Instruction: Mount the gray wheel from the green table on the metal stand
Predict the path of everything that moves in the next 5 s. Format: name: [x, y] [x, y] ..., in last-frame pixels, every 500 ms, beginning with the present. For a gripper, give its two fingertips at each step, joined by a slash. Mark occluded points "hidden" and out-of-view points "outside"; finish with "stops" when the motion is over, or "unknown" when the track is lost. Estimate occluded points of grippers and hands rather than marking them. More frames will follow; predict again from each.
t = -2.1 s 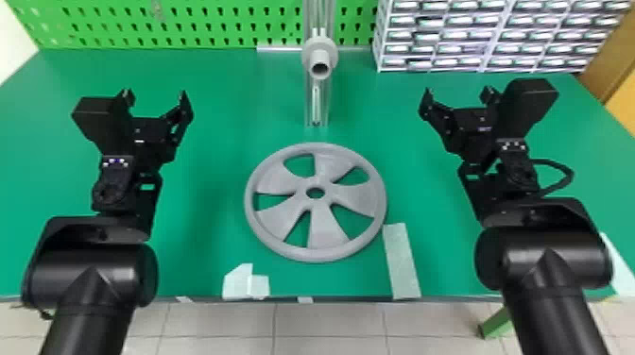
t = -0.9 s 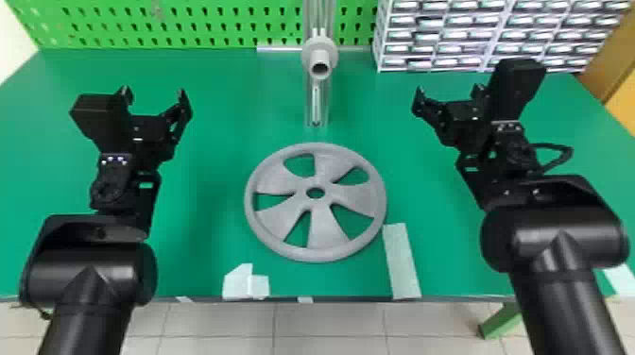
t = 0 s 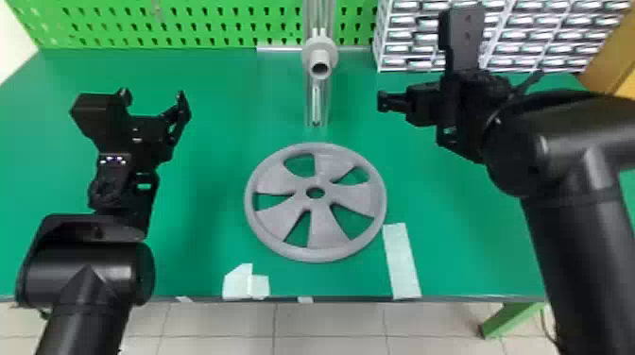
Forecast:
robot's right gripper: [384, 91]/[435, 83] [364, 105]/[410, 95] [353, 116]/[396, 106] [350, 121]/[391, 109] [358, 126]/[399, 113] [355, 127]/[395, 113] [342, 133]/[380, 119] [340, 142]/[378, 127] [343, 150]/[381, 135] [348, 157]/[386, 143] [352, 161]/[389, 147]

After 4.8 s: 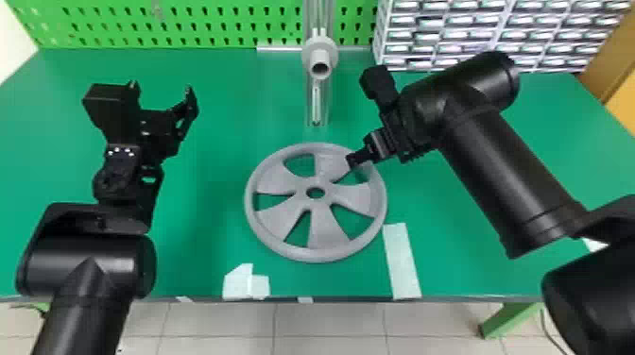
gray five-spoke wheel: [316, 200] [316, 200] [316, 200] [316, 200] [317, 199] [319, 199] [329, 196] [336, 191] [334, 188] [322, 189] [318, 192]
robot's right gripper: [351, 161]/[388, 147] [356, 161]/[393, 148] [356, 167]/[392, 154] [361, 169]/[398, 157] [369, 171]/[405, 161] [370, 172]/[406, 161] [378, 171]/[397, 166] [385, 167]/[391, 165] [385, 162]/[389, 161] [374, 163]/[379, 162] [366, 170]/[371, 169]

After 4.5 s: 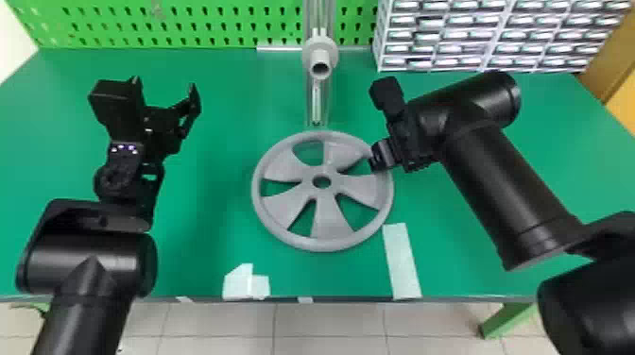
gray five-spoke wheel: [322, 189] [318, 192] [314, 195] [310, 198] [306, 192] [305, 175] [305, 157] [310, 132] [315, 109] [315, 98] [314, 91]
robot's left gripper: [140, 73]/[191, 81] [137, 74]/[187, 80] [127, 75]/[178, 80] [110, 80]/[163, 83] [103, 82]/[156, 84] [96, 85]/[150, 86] [98, 87]/[151, 87] [104, 92]/[157, 91] [117, 103]/[170, 102] [133, 109]/[186, 108] [144, 106]/[198, 106]
robot's right gripper: [374, 163]/[379, 162] [366, 170]/[371, 169] [365, 174]/[370, 173] [367, 172]/[372, 171] [366, 165]/[371, 164] [372, 139]/[378, 137] [372, 122]/[378, 120] [380, 96]/[386, 94] [392, 77]/[399, 75] [398, 62]/[405, 61] [396, 61]/[403, 60]

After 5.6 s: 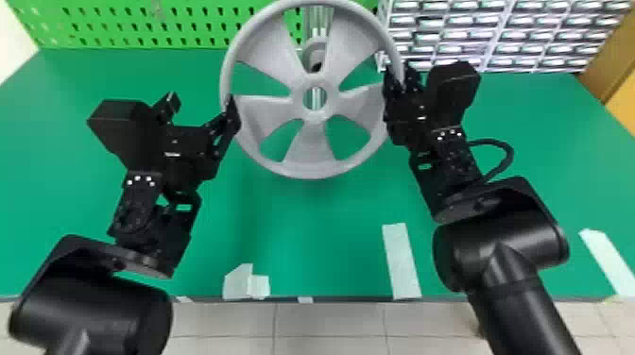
gray five-spoke wheel: [313, 88] [312, 88] [306, 87] [305, 77] [298, 67] [295, 63] [296, 60] [296, 61] [296, 61] [304, 63] [310, 66]
robot's left gripper: [177, 91]/[229, 94] [189, 85]/[241, 89] [185, 72]/[236, 76] [202, 85]/[249, 87] [219, 102]/[262, 103] [219, 104]/[261, 104] [218, 102]/[253, 101] [219, 99]/[247, 98] [229, 92]/[249, 92] [236, 87]/[255, 88] [242, 89]/[260, 90]
robot's right gripper: [394, 60]/[402, 59] [393, 59]/[401, 58] [388, 59]/[396, 57] [393, 49]/[400, 48] [388, 45]/[396, 44] [387, 44]/[395, 44] [389, 44]/[397, 44] [385, 47]/[393, 47] [386, 49]/[394, 48] [393, 56]/[400, 56] [398, 64]/[405, 64]

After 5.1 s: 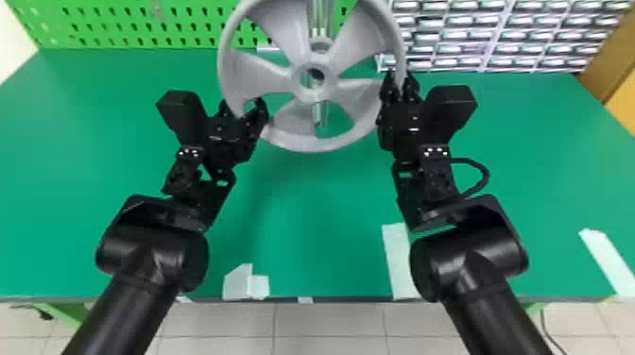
robot's left gripper: [242, 87]/[261, 89] [241, 80]/[260, 83] [242, 72]/[262, 74] [240, 70]/[259, 73] [235, 72]/[256, 75] [234, 72]/[255, 75] [235, 70]/[256, 74] [235, 62]/[256, 66] [237, 63]/[258, 67] [238, 70]/[259, 74] [240, 72]/[260, 76]

